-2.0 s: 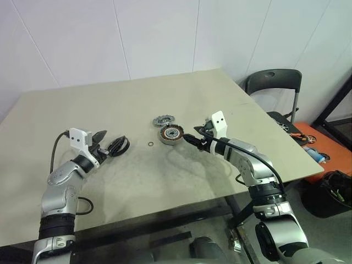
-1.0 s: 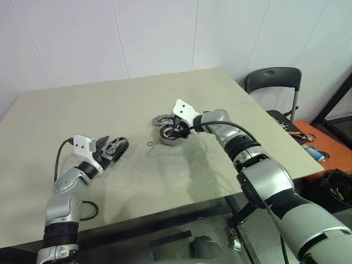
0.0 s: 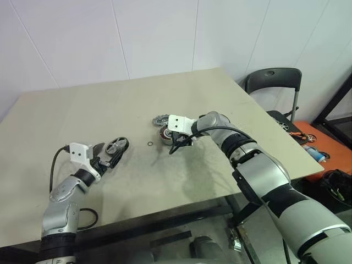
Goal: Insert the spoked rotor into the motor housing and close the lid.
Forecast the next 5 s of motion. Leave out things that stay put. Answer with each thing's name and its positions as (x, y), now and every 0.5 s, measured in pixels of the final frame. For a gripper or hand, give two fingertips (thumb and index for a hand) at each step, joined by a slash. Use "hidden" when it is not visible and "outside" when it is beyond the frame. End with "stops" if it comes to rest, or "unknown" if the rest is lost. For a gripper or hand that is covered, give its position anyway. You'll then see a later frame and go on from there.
motor housing with copper coils: (171, 135) (170, 135) (171, 135) (172, 139) (171, 149) (172, 155) (172, 155) (172, 155) (173, 155) (171, 154) (170, 154)
gray motor lid: (163, 120) (162, 120) (164, 119) (165, 122) (157, 134) (149, 146) (151, 145) (150, 145) (151, 145) (150, 144) (149, 143)
left gripper: (105, 142)/(124, 148) (102, 146)/(123, 150) (103, 146)/(123, 150) (105, 146)/(125, 150) (106, 145)/(126, 149) (109, 143)/(128, 147) (113, 141)/(132, 145) stops
right gripper: (172, 141)/(174, 128) (171, 142)/(174, 130) (169, 141)/(172, 134) (172, 145)/(174, 140) (176, 154)/(178, 149) (182, 160)/(183, 153) (180, 158)/(183, 149) (183, 162)/(182, 148) (177, 162)/(177, 151) (178, 161)/(177, 152) (179, 160)/(178, 154)

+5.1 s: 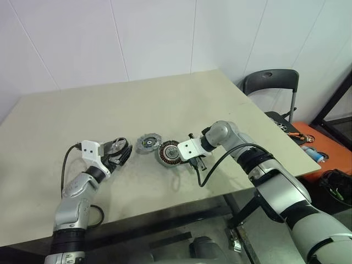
spoked rotor: (117, 147) (119, 146) (122, 145) stops
motor housing with copper coils: (170, 153) (175, 152) (182, 149) (183, 150) (175, 157) (175, 155) (174, 153) stops
gray motor lid: (149, 142) (159, 140) (172, 135) (174, 134) (164, 140) (165, 138) (167, 136) stops
left gripper: (114, 141)/(133, 145) (115, 141)/(134, 145) (116, 141)/(134, 145) (118, 141)/(137, 145) (118, 140)/(137, 144) (118, 139)/(137, 144) (119, 139)/(137, 143) (120, 140)/(138, 144) (125, 137)/(142, 141) (149, 124)/(164, 133) (140, 130)/(156, 140)
right gripper: (179, 160)/(178, 154) (181, 157)/(179, 151) (183, 154)/(182, 148) (183, 157)/(184, 150) (175, 166)/(176, 158) (172, 164)/(173, 156) (171, 162)/(171, 153) (174, 163)/(173, 154) (160, 151)/(162, 144) (167, 146)/(169, 141) (168, 147)/(170, 143)

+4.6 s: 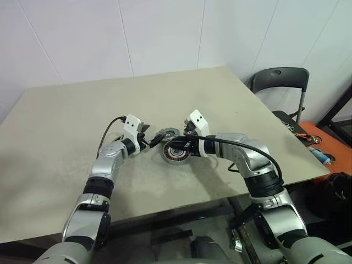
spoked rotor: (122, 144) (122, 144) (122, 144) (121, 144) (122, 145) (122, 147) (121, 147) (118, 150) (116, 152) (114, 153) (113, 154)
left gripper: (150, 125)/(164, 134) (138, 131)/(153, 142) (126, 137)/(142, 149) (113, 137)/(128, 152) (117, 141)/(127, 159) (121, 142)/(128, 162) (122, 142)/(127, 158) (121, 145)/(123, 151) (117, 148)/(118, 152) (112, 153)/(112, 156) (119, 155)/(120, 158)
right gripper: (168, 145)/(170, 141) (168, 147)/(170, 143) (167, 150)/(169, 145) (166, 149)/(168, 145) (167, 151)/(169, 146) (167, 152)/(169, 147) (167, 151)/(169, 146) (167, 151)/(169, 146) (166, 153)/(168, 147) (164, 154)/(167, 149) (163, 155)/(166, 150)

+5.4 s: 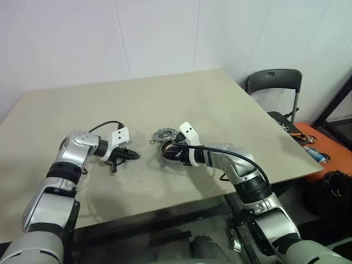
spoked rotor: (114, 154) (117, 153) (118, 153) (119, 153) (119, 153) (121, 152) (122, 152) (121, 152) (119, 152) (117, 152) (114, 153)
small metal washer: (152, 142) (154, 142) (155, 142) (156, 142) (156, 142) (158, 141) (159, 141) (158, 141) (151, 139) (146, 134) (159, 128)
left gripper: (139, 155)/(140, 158) (152, 144)/(153, 146) (144, 137)/(152, 151) (149, 136)/(157, 148) (149, 132)/(157, 144) (153, 132)/(161, 143) (157, 135)/(163, 143) (158, 139)/(161, 142) (152, 139)/(153, 140) (142, 137)/(143, 139) (140, 137)/(141, 140)

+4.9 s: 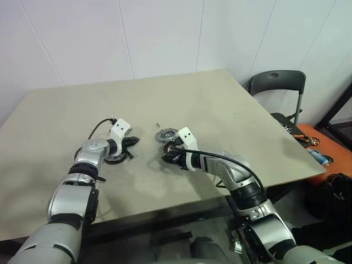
spoked rotor: (114, 153) (111, 154) (108, 155) (106, 156) (106, 156) (108, 156) (108, 155) (111, 154) stops
motor housing with copper coils: (176, 152) (174, 152) (171, 152) (169, 152) (169, 152) (171, 152) (171, 152) (173, 151) stops
gray motor lid: (167, 135) (165, 135) (161, 135) (160, 135) (160, 135) (162, 135) (162, 135) (164, 135) stops
small metal washer: (158, 125) hidden hidden hidden hidden hidden (151, 129) (153, 128) stops
left gripper: (138, 137)/(140, 140) (132, 132)/(133, 134) (122, 125)/(124, 127) (114, 122)/(116, 124) (110, 124)/(111, 126) (106, 131)/(107, 133) (112, 144)/(113, 147) (112, 130)/(113, 132) (114, 131)/(115, 133) (113, 132)/(114, 134) (117, 118)/(118, 120)
right gripper: (161, 158)/(165, 153) (154, 149)/(160, 142) (148, 136)/(156, 127) (141, 129)/(150, 117) (136, 128)/(146, 115) (152, 134)/(162, 120) (188, 158)/(193, 140) (189, 148)/(195, 131) (189, 152)/(195, 135) (189, 153)/(195, 136) (189, 146)/(196, 131)
human hand: outside outside outside outside outside outside outside (347, 147)/(343, 145) (309, 139)/(305, 137) (291, 133)/(288, 131) (305, 122)/(302, 121)

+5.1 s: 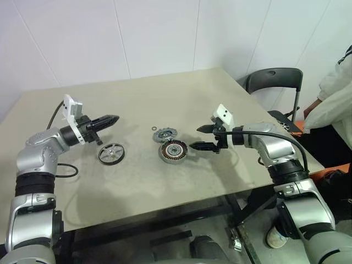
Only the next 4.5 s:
small metal washer: (154, 128) (153, 128) (153, 129) (152, 129) hidden hidden (150, 129) (149, 134) (144, 146) (140, 158)
left gripper: (118, 116)/(119, 118) (122, 124)/(123, 126) (124, 130)/(125, 132) (124, 129)/(126, 131) (137, 116)/(139, 118) (126, 132)/(128, 134) (116, 148)/(117, 151) (114, 153)/(115, 155) (115, 146)/(116, 149) (116, 140)/(118, 142)
right gripper: (189, 145)/(196, 130) (188, 143)/(196, 128) (187, 139)/(196, 125) (177, 128)/(188, 115) (146, 126)/(155, 113) (163, 139)/(171, 124) (179, 152)/(187, 136) (182, 156)/(189, 138) (160, 156)/(169, 138) (139, 156)/(149, 137)
human hand: (308, 120)/(305, 119) (293, 108)/(287, 110) (278, 95)/(269, 100) (280, 103)/(271, 109) (275, 103)/(265, 108) (223, 113)/(216, 117) (172, 124)/(166, 126) (176, 124)/(171, 126) (234, 112)/(229, 115) (292, 101)/(288, 104)

